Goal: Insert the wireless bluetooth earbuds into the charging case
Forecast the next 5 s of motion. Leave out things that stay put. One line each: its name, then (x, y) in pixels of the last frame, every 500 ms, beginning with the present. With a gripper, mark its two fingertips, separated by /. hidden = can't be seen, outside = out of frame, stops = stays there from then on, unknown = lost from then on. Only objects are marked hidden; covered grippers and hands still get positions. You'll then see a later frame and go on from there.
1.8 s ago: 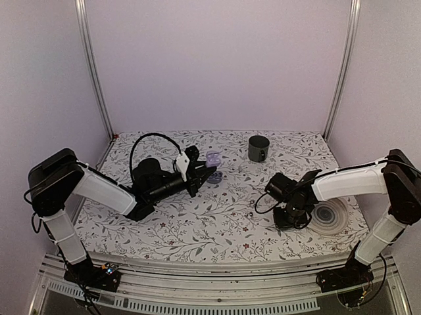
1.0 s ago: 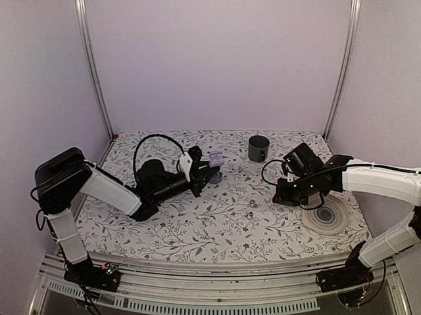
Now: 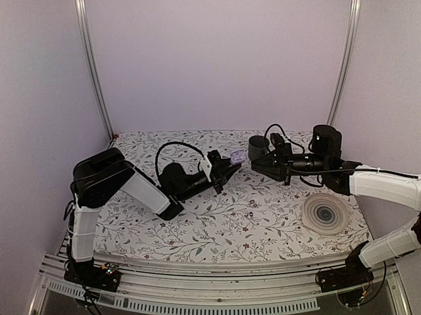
lilac earbud charging case: (237, 157) (240, 159) (242, 160) (241, 169) (237, 184) (238, 185) (239, 182) (239, 180) stops
white earbud: (251, 165) (247, 166) (246, 166) (247, 169) (252, 174) (252, 178) (251, 179) (249, 180) (245, 182) stops
robot's left gripper: (237, 161)/(240, 165) (240, 163)/(243, 168) (242, 164)/(245, 169) (240, 171)/(242, 176) (235, 190)/(236, 196) (236, 187)/(237, 192) (238, 183)/(238, 189) (238, 182)/(238, 188) stops
robot's right gripper: (252, 164)/(252, 167) (249, 164)/(249, 167) (247, 165)/(247, 168) (249, 167)/(249, 170) (255, 172)/(254, 174) (255, 177)/(255, 181) (254, 179)/(254, 182) (251, 177)/(251, 181) (247, 181)/(247, 184) stops

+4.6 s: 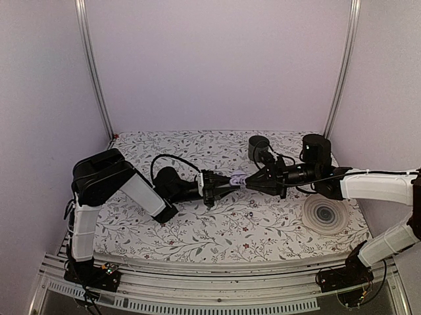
lilac earbud charging case: (239, 179) (238, 177) (238, 178) (238, 178) (238, 179) (238, 179) (239, 181) (239, 182) (238, 187) stops
robot's left gripper: (238, 181)/(239, 187) (238, 180)/(238, 185) (238, 180)/(238, 186) (238, 181)/(239, 187) (238, 181)/(238, 187) (238, 182)/(239, 188) (239, 184)/(240, 189) (239, 184)/(240, 190) (238, 190)/(238, 195) stops
robot's right gripper: (246, 183)/(247, 186) (246, 183)/(246, 186) (246, 183)/(246, 186) (246, 183)/(246, 186) (245, 183)/(246, 186) (243, 185)/(243, 188) (243, 185)/(244, 188) (243, 188)/(244, 191) (241, 192)/(242, 195) stops

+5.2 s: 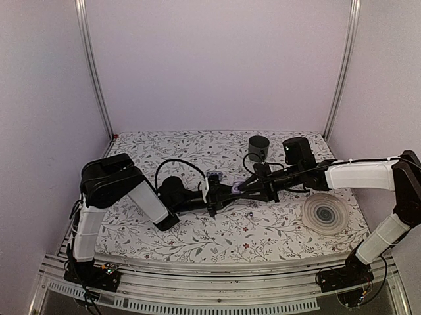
robot's right gripper: (239, 188)/(242, 196) (240, 184)/(245, 194) (243, 184)/(248, 192) (245, 176)/(251, 183) (241, 175)/(249, 179) (237, 181)/(248, 184) (236, 183)/(248, 186) (235, 186)/(246, 188) (234, 187)/(245, 189) stops

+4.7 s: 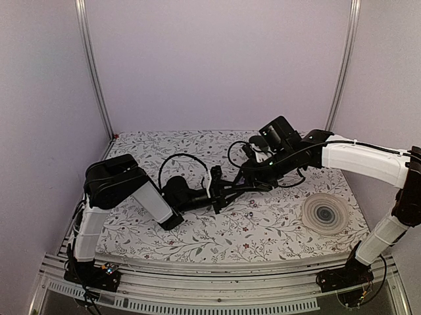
lilac earbud charging case: (241, 182) (241, 182) (241, 183) (241, 183) (241, 184) (231, 181) (214, 178) (199, 172) (194, 170) stops
white earbud: hidden hidden hidden hidden hidden (234, 181) (216, 178) (202, 172) (197, 170) stops
robot's left gripper: (242, 186)/(244, 190) (243, 187)/(244, 191) (242, 188)/(244, 193) (242, 189)/(244, 193) (242, 188)/(244, 193) (230, 186)/(232, 190) (214, 184)/(215, 188) (199, 176)/(200, 180) (194, 175)/(196, 179) stops
robot's right gripper: (232, 187)/(243, 190) (231, 187)/(241, 190) (230, 188)/(241, 191) (229, 187)/(239, 190) (228, 185)/(238, 188) (254, 167)/(264, 171) (258, 198)/(268, 200) (248, 188)/(258, 189) (243, 169)/(250, 169) (239, 170)/(245, 169) (240, 170)/(243, 169)

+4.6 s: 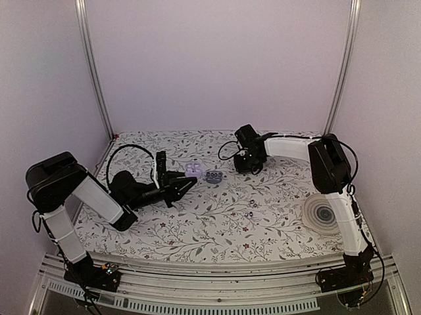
lilac earbud charging case: (193, 170) (197, 173) (200, 176) (203, 179) (207, 182) (210, 185) (214, 189) (217, 192) (220, 195) (224, 198) (227, 201)
white earbud: (196, 170) (199, 173) (203, 177) (206, 180) (209, 183) (212, 186) (216, 190) (219, 193) (222, 196) (225, 200) (229, 203)
robot's left gripper: (194, 176)/(196, 179) (194, 176)/(196, 179) (206, 176)/(208, 179) (219, 178)/(220, 182) (224, 183)/(225, 187) (229, 197)/(230, 201) (230, 194)/(231, 199) (231, 203)/(232, 208) (233, 209)/(234, 215) stops
robot's right gripper: (239, 169)/(244, 169) (241, 170)/(243, 169) (251, 170)/(253, 170) (252, 168)/(254, 167) (248, 180)/(250, 179) (244, 187)/(245, 187) (242, 197)/(244, 197) (244, 205)/(245, 205) (246, 213)/(248, 213) stops

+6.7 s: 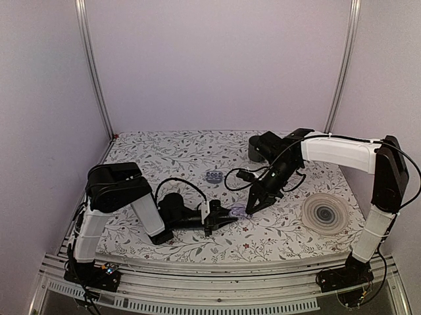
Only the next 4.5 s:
lilac earbud charging case: (238, 211) (238, 212) (239, 212) (239, 211) (239, 210) (237, 207) (231, 202) (225, 197) (218, 192) (214, 188)
white earbud: (239, 214) (239, 214) (240, 214) (240, 214) (240, 212) (238, 209) (232, 203) (226, 198) (221, 192) (216, 188)
robot's left gripper: (236, 214)/(237, 220) (236, 215)/(237, 221) (237, 215)/(237, 221) (238, 216)/(238, 221) (238, 216)/(238, 221) (237, 207)/(238, 212) (222, 200)/(224, 203) (214, 192)/(217, 196) stops
robot's right gripper: (248, 213)/(249, 213) (248, 213)/(249, 213) (247, 214)/(249, 214) (247, 214)/(249, 214) (246, 213)/(248, 213) (248, 211)/(253, 211) (250, 219)/(257, 217) (246, 220)/(253, 218) (236, 226)/(243, 224) (249, 213)/(258, 212)

